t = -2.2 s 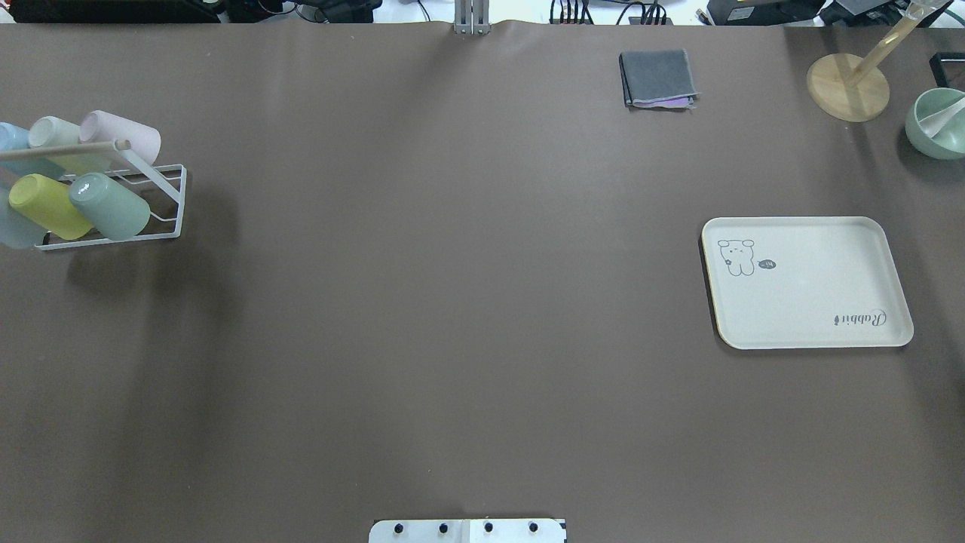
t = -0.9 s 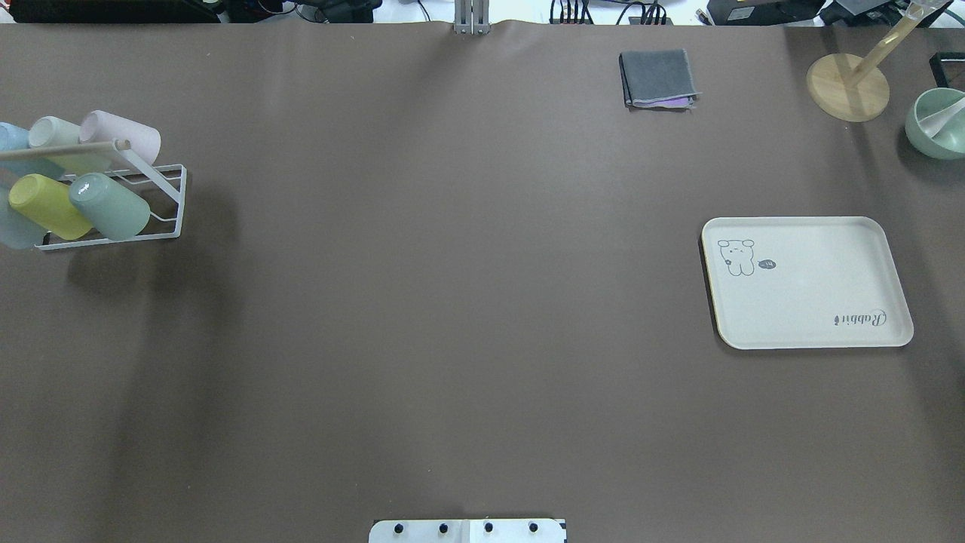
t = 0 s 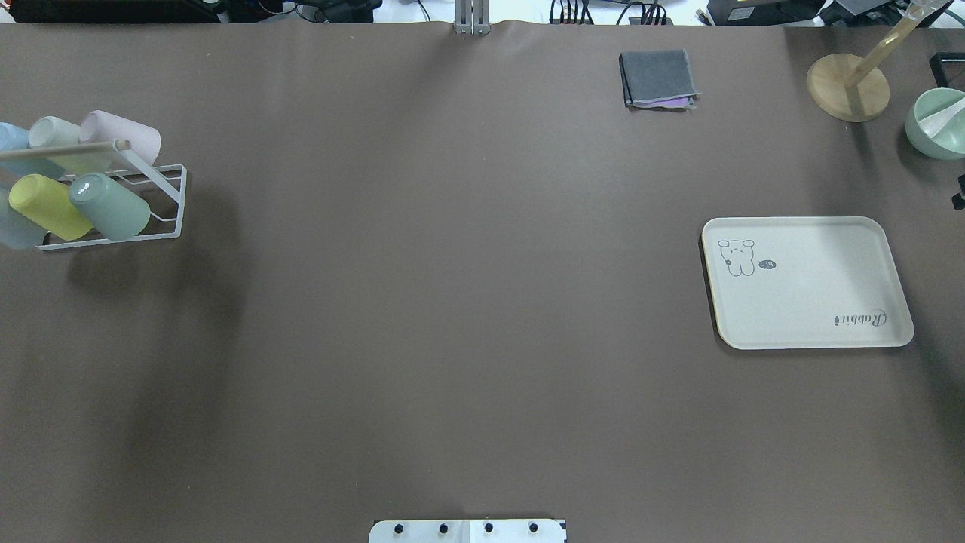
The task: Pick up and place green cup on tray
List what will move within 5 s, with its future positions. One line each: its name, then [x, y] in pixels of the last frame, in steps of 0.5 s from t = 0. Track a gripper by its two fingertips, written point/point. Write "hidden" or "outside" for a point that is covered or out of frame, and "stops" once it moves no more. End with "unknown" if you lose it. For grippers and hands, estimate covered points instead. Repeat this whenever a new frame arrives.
white rectangular tray: [807, 282] [807, 282] [807, 282] [807, 282] [807, 282] [807, 282] [786, 268] [751, 249] [631, 238] [499, 274] [471, 289]
robot's left gripper: outside outside outside outside outside/[18, 185] [18, 113]/[26, 183] [78, 158]/[47, 216] [104, 177]/[55, 221] [113, 172]/[59, 211] [125, 166]/[71, 202] [131, 172]/[79, 206]
robot's right gripper: [953, 207]/outside [858, 227]/[908, 231] [869, 268]/[917, 272] [884, 287]/[925, 292] [884, 288]/[923, 293] [886, 287]/[905, 289] [887, 284]/[889, 284] [849, 249]/[851, 249] [722, 227]/[724, 228] [594, 266]/[596, 266] [559, 282]/[561, 282]

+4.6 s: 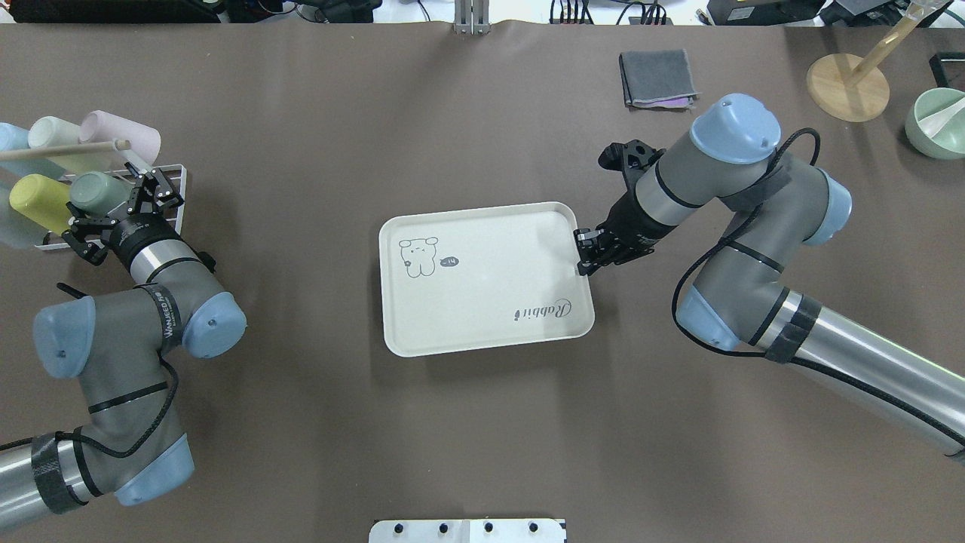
white rectangular tray: [485, 279] [467, 291] [472, 294] stops
green cup: [110, 205] [110, 205] [111, 203] [112, 198] [112, 194] [102, 189] [78, 182] [65, 167] [95, 138] [152, 123] [208, 121]
robot's left gripper: [127, 167]/[73, 203] [132, 173]/[79, 207] [135, 175]/[83, 208] [138, 177]/[89, 208] [134, 178]/[94, 203] [128, 174]/[90, 198] [105, 168]/[63, 193] [93, 152]/[48, 178] [132, 124]/[91, 153] [181, 92]/[148, 128] [234, 95]/[214, 133]
robot's right gripper: [581, 271]/[583, 271] [557, 285]/[559, 285] [564, 289]/[567, 290] [594, 244]/[627, 252] [741, 221]/[789, 234] [903, 247]/[955, 258] outside outside stops

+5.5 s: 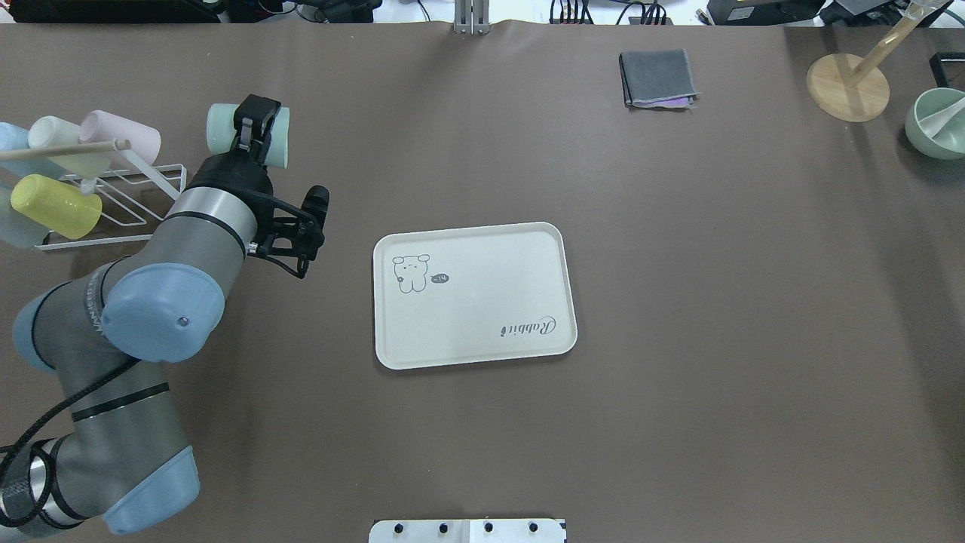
green cup: [249, 134] [322, 158] [396, 181] [441, 198] [464, 218] [461, 234] [470, 253] [482, 268] stops
robot's left gripper: [273, 104]/[266, 146] [343, 118]/[347, 164] [401, 150]/[415, 195] [441, 176]/[462, 217] [463, 200]/[485, 236] [460, 216]/[481, 249] [469, 239]/[489, 273] [486, 251]/[505, 285] [485, 252]/[504, 286] [489, 251]/[507, 285] [479, 247]/[502, 288]

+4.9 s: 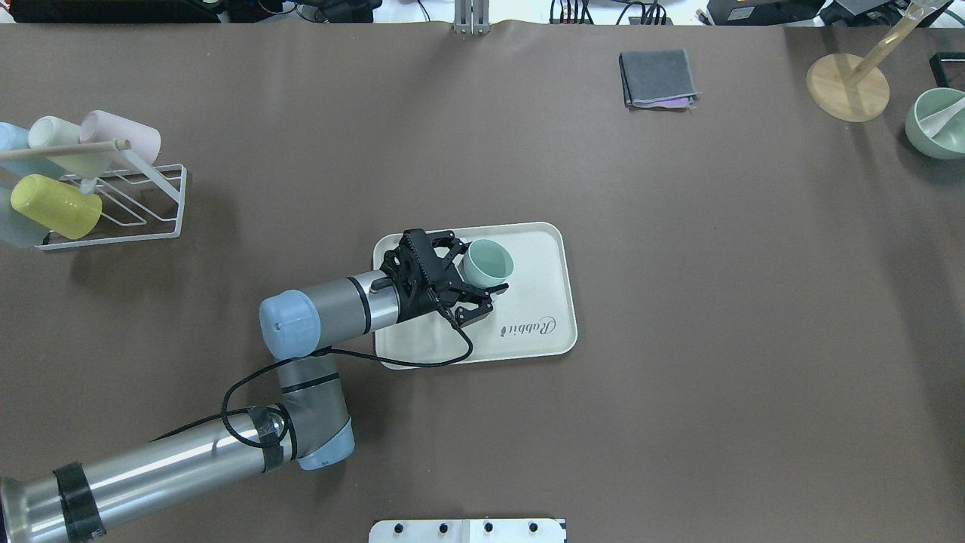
green cup: [484, 265] [466, 272] [458, 280] stops
robot's left gripper: [485, 249]/[505, 286] [461, 246]/[486, 293] [456, 249]/[481, 298] [468, 246]/[494, 297] [458, 193]/[490, 242] [402, 136]/[438, 181] [293, 97]/[336, 140] [209, 78]/[262, 119] [55, 73]/[118, 98] outside outside

